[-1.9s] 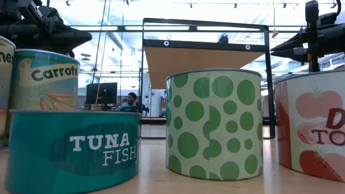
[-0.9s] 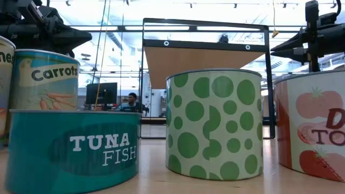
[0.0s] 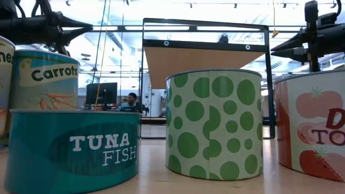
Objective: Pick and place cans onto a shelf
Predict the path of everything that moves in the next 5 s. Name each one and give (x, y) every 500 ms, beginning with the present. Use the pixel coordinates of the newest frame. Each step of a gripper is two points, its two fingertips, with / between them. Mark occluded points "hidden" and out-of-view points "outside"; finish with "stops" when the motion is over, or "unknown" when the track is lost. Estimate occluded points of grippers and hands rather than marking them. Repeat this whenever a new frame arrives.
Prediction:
robot's left gripper: (94, 28)/(94, 26) (94, 27)/(94, 26) (89, 6)/(89, 4) (102, 9)/outside (96, 9)/outside (85, 10)/outside (91, 5)/outside (78, 13)/outside (66, 52)/(54, 15) (36, 30)/outside (37, 49)/(68, 31)
robot's right gripper: (270, 51)/(271, 54) (269, 49)/(269, 52) (271, 44)/(271, 47) (271, 12)/(270, 15) outside/(263, 2) outside outside outside outside stops

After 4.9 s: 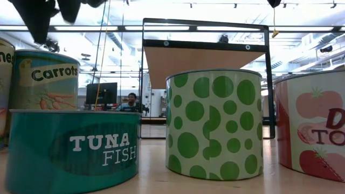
carrots can: (44, 100) (44, 100) (44, 100) (44, 99) (44, 99) (52, 93) (71, 78) (91, 63) (119, 49) (153, 37) (160, 51)
robot's left gripper: (37, 44)/(67, 25) (38, 62)/(68, 47) (35, 65)/(63, 52) (33, 75)/(61, 63) (35, 80)/(55, 70) (40, 80)/(55, 72) (60, 73)/(71, 66) (83, 54)/(99, 43) (115, 39)/(129, 27) (143, 34)/(157, 22) (156, 50)/(169, 41)
robot's right gripper: outside outside outside outside outside outside outside outside outside outside/(236, 6) outside/(237, 9)

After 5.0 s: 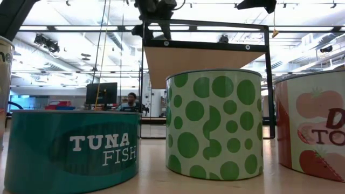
robot's left gripper: (156, 50)/(169, 41) (156, 52)/(161, 49) (151, 55)/(164, 48) (148, 55)/(163, 49) (150, 57)/(164, 50) (152, 57)/(166, 50) (152, 59)/(167, 53) (153, 60)/(168, 54) (156, 60)/(171, 54) (161, 58)/(175, 52) (173, 53)/(182, 47)

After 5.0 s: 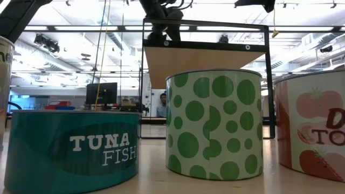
robot's left gripper: (173, 53)/(182, 47) (170, 51)/(175, 52) (167, 54)/(175, 53) (173, 36)/(178, 26) (164, 2)/outside outside outside outside outside outside outside
robot's right gripper: outside/(235, 5) outside/(236, 5) outside/(236, 5) outside/(236, 7) outside/(246, 6) outside/(252, 7) outside/(252, 8) outside/(252, 8) (249, 2)/(251, 13) (246, 4)/(249, 15) outside/(249, 11)

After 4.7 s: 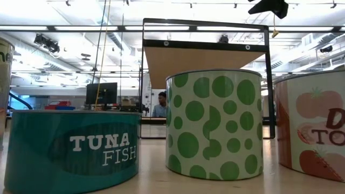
peaches can: (1, 93) (1, 93) (1, 93) (1, 93) (1, 93) (2, 92) (6, 92) (25, 95) (52, 101) (73, 104) (94, 107)
robot's left gripper: outside outside outside outside outside outside outside (38, 60)/(38, 60) (76, 73)/(76, 73) (100, 87)/(100, 87) (111, 88)/(111, 88)
robot's right gripper: (248, 2)/(249, 13) outside/(248, 9) outside/(246, 7) outside/(243, 2) outside/(243, 1) outside outside outside outside outside outside

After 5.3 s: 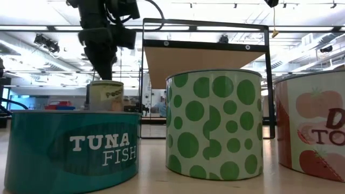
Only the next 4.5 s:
peaches can: (106, 109) (104, 109) (104, 109) (104, 109) (104, 109) (104, 109) (104, 109) (100, 105) (118, 64) (141, 42)
robot's left gripper: (109, 87)/(109, 87) (106, 86)/(105, 82) (107, 78)/(103, 62) (114, 79)/(112, 65) (115, 85)/(113, 74) (113, 90)/(109, 82) (107, 101)/(101, 95) (106, 101)/(102, 96) (118, 58)/(122, 50) (139, 34)/(149, 25)

